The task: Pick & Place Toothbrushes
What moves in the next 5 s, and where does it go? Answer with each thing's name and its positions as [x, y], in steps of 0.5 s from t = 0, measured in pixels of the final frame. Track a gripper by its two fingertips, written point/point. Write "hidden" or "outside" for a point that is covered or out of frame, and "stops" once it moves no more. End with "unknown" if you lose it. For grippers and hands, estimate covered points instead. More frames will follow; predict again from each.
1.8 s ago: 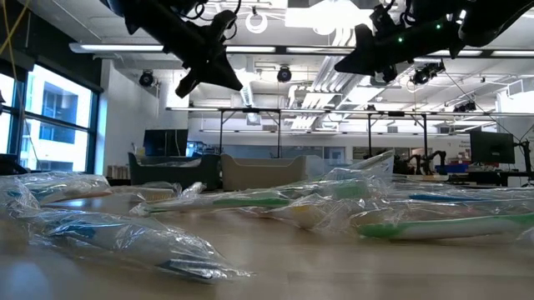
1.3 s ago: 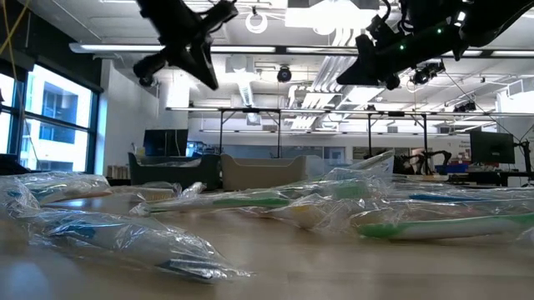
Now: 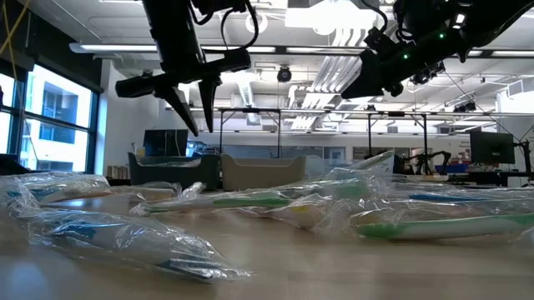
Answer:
wrapped pink toothbrush: [190, 193] [190, 193] [190, 193] [190, 193] [190, 193] [188, 193] [191, 193] [195, 193] [213, 173] [213, 123] [214, 96]
robot's left gripper: [198, 133]/[210, 130] [180, 156]/[198, 152] [191, 167]/[208, 162] [187, 198]/[206, 194] [185, 202]/[204, 199] [186, 203]/[204, 200] [213, 197]/[217, 196] [216, 192]/[219, 191] [236, 160]/[237, 160] [239, 115]/[239, 115] [245, 84]/[246, 84]

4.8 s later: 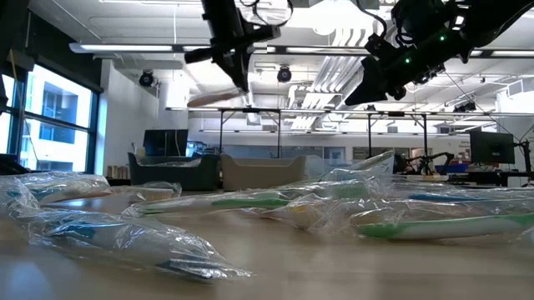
wrapped pink toothbrush: [215, 97] [213, 94] [188, 103] [169, 127] [173, 142] [174, 157] [178, 160] [179, 162] [186, 160] stops
robot's left gripper: [243, 91]/[243, 91] [242, 85]/[242, 85] [219, 97]/[219, 97] [203, 123]/[203, 123] [205, 136]/[205, 136] [212, 143]/[212, 143] [210, 150]/[210, 150] [208, 150]/[209, 150] [214, 142]/[217, 142] [225, 133]/[228, 130] [222, 127]/[223, 127]
robot's right gripper: [345, 104]/[347, 104] [345, 104]/[347, 104] [345, 104]/[346, 104] [339, 89]/[341, 90] [343, 88]/[345, 89] stops

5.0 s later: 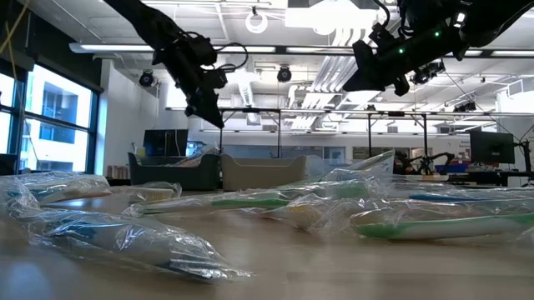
robot's left gripper: [222, 127]/[223, 127] [214, 97]/[214, 97] [202, 88]/[202, 88] [145, 89]/[145, 89] [73, 82]/[74, 82] [59, 88]/[63, 88] [40, 127]/[60, 128] [46, 159]/[71, 156] [56, 177]/[85, 172] [50, 192]/[80, 186] [70, 188]/[76, 186]

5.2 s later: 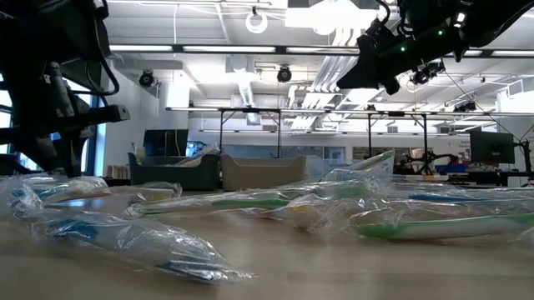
wrapped pale green toothbrush: [35, 183] [34, 137] [92, 90] [126, 64] [154, 58] [194, 71] [235, 74] [253, 73] [253, 77] stops
robot's left gripper: [72, 187]/[74, 186] [73, 153]/[75, 152] [138, 73]/[139, 72] [162, 21]/[163, 19] [164, 17]/[165, 16] [207, 30]/[208, 29] [242, 32]/[242, 32] [261, 29]/[261, 28] [262, 34]/[263, 34] stops
robot's right gripper: [337, 86]/[338, 87] [337, 86]/[338, 87] [336, 82]/[337, 83] [334, 71]/[335, 73] [333, 65]/[334, 66] [333, 65]/[334, 67] [327, 65]/[328, 67] [292, 66]/[296, 77] [257, 59]/[260, 70] [250, 57]/[254, 66] [253, 63]/[253, 64]

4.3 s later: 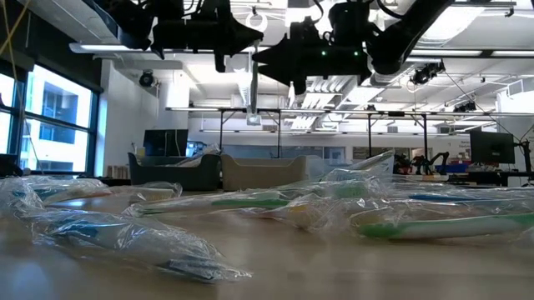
wrapped pale green toothbrush: [254, 79] [253, 78] [253, 78] [254, 79] [256, 81] [270, 78] [311, 72] [322, 96] [333, 120] [343, 140] [346, 147]
robot's left gripper: [262, 37]/[263, 36] [262, 36]/[263, 35] [262, 36]/[263, 35] [260, 46]/[264, 33] [260, 60]/[265, 46] [256, 69]/[262, 57] [230, 53]/[237, 43] [210, 56]/[216, 46] [207, 58]/[212, 48] stops
robot's right gripper: [252, 58]/[256, 69] [252, 61]/[254, 65] [253, 63]/[253, 64] [253, 63]/[253, 63] [256, 68]/[257, 68] [269, 71]/[269, 71] [309, 69]/[309, 69] [333, 97]/[333, 97] [340, 120]/[340, 120] [337, 140]/[337, 140] [343, 146]/[343, 146]

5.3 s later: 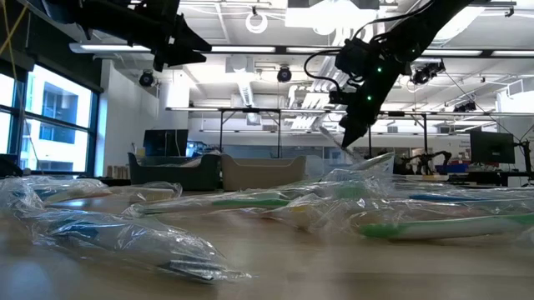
wrapped pale green toothbrush: [348, 151] [338, 166] stops
robot's right gripper: [345, 147]/[346, 145] [344, 138]/[347, 133] [319, 85]/[322, 85] [298, 58]/[299, 59] [298, 59]/[300, 60] [300, 47]/[301, 47] [321, 58]/[322, 59] [380, 72]/[379, 75] [402, 89]/[395, 96] [451, 152]/[439, 156] [473, 193]/[459, 190]

